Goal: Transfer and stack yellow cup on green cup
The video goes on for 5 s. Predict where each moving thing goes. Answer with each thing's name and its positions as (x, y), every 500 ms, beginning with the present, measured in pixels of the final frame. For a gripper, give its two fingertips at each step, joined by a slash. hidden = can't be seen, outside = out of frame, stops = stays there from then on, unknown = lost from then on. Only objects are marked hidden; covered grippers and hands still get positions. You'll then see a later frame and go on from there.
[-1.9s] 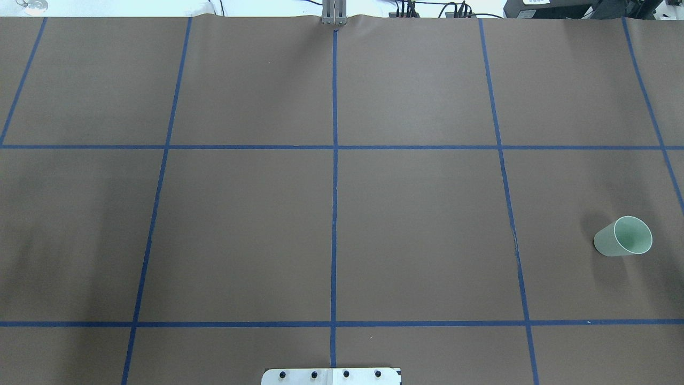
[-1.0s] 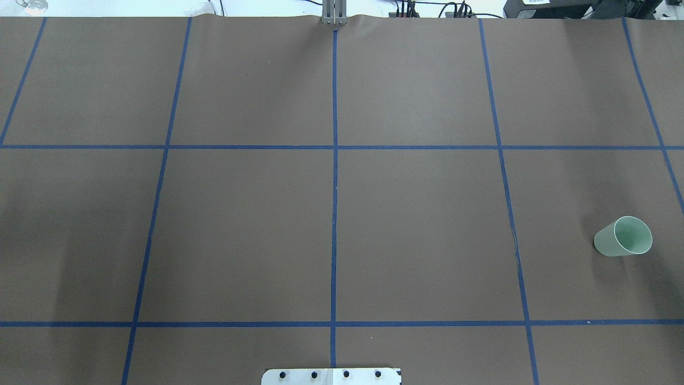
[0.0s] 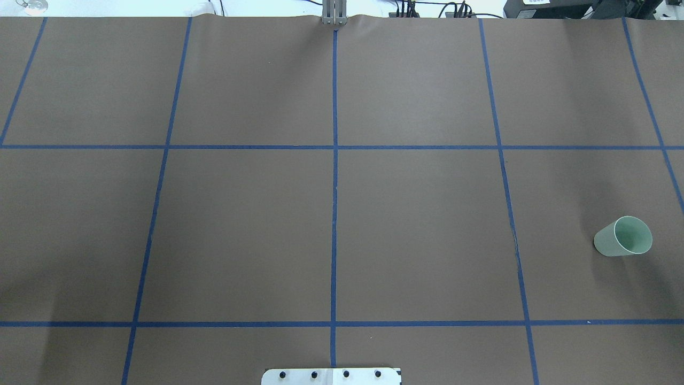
robot's right gripper: outside outside outside (683, 164)/outside stops

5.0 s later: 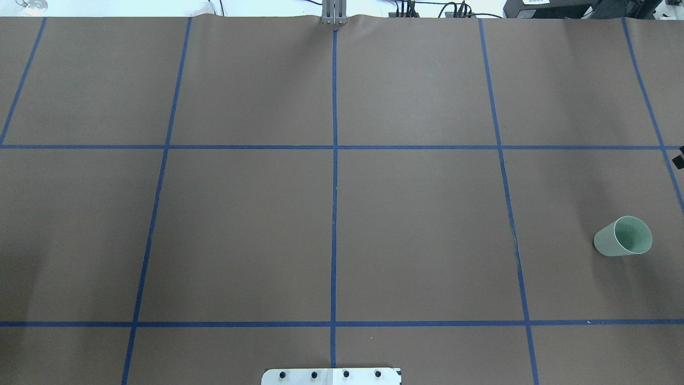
yellow cup: hidden hidden hidden (205, 75) (244, 90) (300, 113) (356, 135) (377, 149) (381, 158) (384, 166) (385, 167)
robot's left gripper: outside outside (32, 79)/(61, 65) (196, 85)/(226, 82) (291, 110)/(319, 119) (341, 130)/(367, 143) (360, 138)/(386, 153) (371, 151)/(396, 170) (370, 161)/(395, 180) stops
robot's right gripper: (679, 165)/outside (679, 165)/outside (677, 163)/outside (642, 139)/(680, 125) (593, 123)/(626, 105) (529, 128)/(558, 107) (455, 127)/(490, 114) (419, 122)/(457, 120) (406, 122)/(444, 124) (392, 135)/(430, 138) (386, 148)/(419, 150)

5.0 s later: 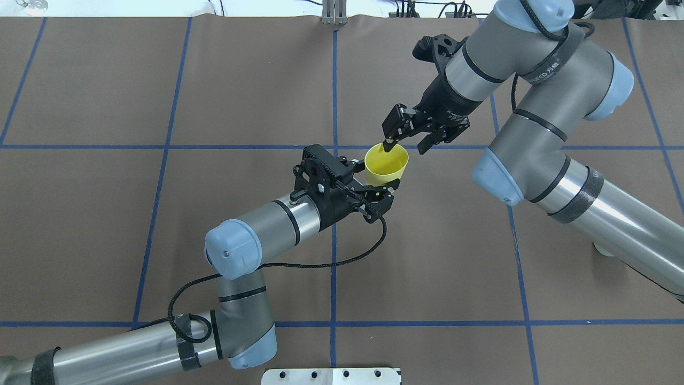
yellow cup: (385, 167) (385, 166) (384, 166) (384, 166) (448, 136) (545, 147) (627, 198) (649, 211) (655, 217) (652, 218) (644, 224)
robot's left gripper: (374, 161)/(399, 181) (374, 161)/(399, 181) (375, 162)/(399, 182) (372, 159)/(406, 186) (372, 156)/(405, 183) (367, 152)/(401, 178) (363, 149)/(397, 174) (358, 148)/(393, 172) (342, 145)/(377, 168) stops
robot's right gripper: (386, 147)/(420, 149) (386, 154)/(416, 155) (395, 157)/(405, 157) (399, 156)/(401, 156) (462, 126)/(464, 126) (562, 138)/(564, 139) (649, 192)/(650, 192) (679, 207)/(681, 207) (679, 210)/(681, 210) (672, 210)/(674, 210) (669, 214)/(674, 214)

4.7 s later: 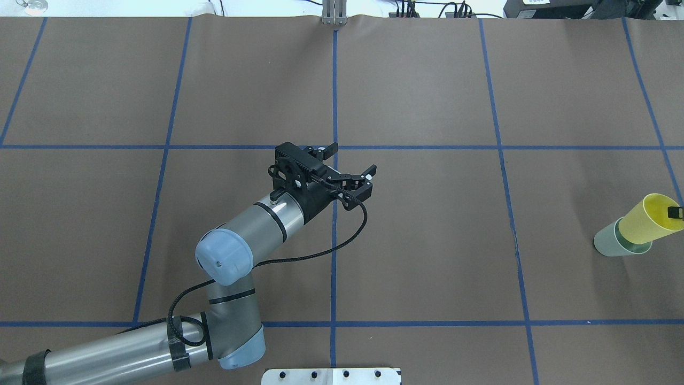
yellow cup: (651, 218) (640, 226) (631, 234) stops
robot's left gripper: (340, 146)/(375, 167) (340, 146)/(375, 166) (298, 135)/(333, 147) (235, 100)/(269, 108) (143, 65)/(180, 76) (32, 76)/(65, 89) outside outside outside outside outside
robot's right gripper: (671, 211)/(673, 211) (665, 215)/(678, 214) (648, 204)/outside (622, 157)/(658, 156) (620, 106)/(658, 103) (653, 93)/outside outside outside outside outside outside

